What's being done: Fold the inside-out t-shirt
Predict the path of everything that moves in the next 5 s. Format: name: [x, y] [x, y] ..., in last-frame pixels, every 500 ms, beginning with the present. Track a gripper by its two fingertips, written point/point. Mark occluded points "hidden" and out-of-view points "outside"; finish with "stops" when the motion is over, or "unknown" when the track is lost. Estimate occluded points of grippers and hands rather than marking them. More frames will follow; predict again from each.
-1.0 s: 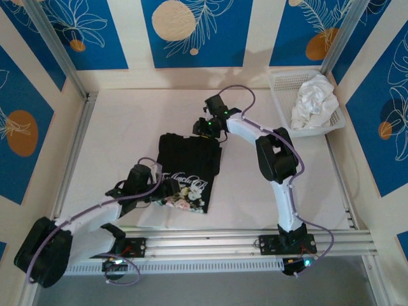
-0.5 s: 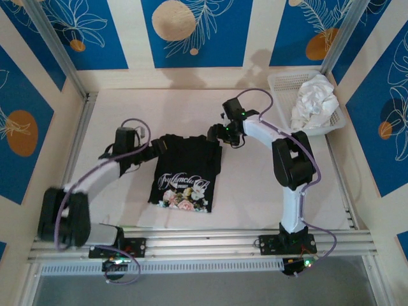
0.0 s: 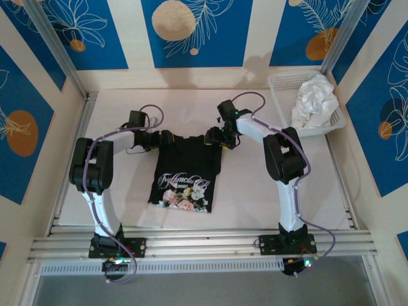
black floral print t-shirt: [186, 172] [186, 172] [185, 171] [188, 149] [192, 123] [192, 138] [192, 157] [192, 154] stops
robot's left gripper: [160, 145]/[172, 140] [162, 145]/[173, 141] [166, 144]/[169, 143] [168, 141]/[168, 140] [166, 110]/[166, 110] [162, 95]/[162, 95] [166, 150]/[166, 150] [168, 138]/[168, 138] [161, 141]/[171, 138] [163, 151]/[176, 148] [178, 153]/[180, 152]
robot's right gripper: [207, 143]/[221, 147] [204, 145]/[216, 149] [204, 144]/[209, 146] [209, 138]/[210, 138] [209, 107]/[210, 107] [211, 87]/[212, 87] [211, 155]/[211, 155] [211, 142]/[213, 142] [214, 143]/[224, 145] [211, 148]/[225, 151] [210, 153]/[220, 156]

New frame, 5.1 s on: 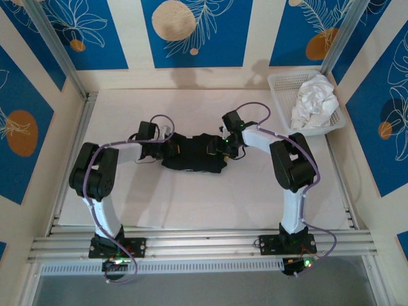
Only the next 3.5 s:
black floral print t-shirt: [193, 153] [154, 138] [126, 134] [103, 130] stops
robot's left gripper: [178, 151]/[179, 151] [137, 130]/[139, 131] [89, 123]/[93, 124] [72, 113]/[94, 115] [96, 158]/[118, 149] [105, 158]/[127, 153] [109, 148]/[131, 145] [116, 147]/[138, 146]
robot's right gripper: [210, 152]/[221, 156] [217, 149]/[230, 151] [219, 150]/[231, 152] [224, 147]/[240, 148] [254, 144]/[278, 144] [266, 150]/[288, 152] [261, 144]/[282, 146] [260, 143]/[281, 144]

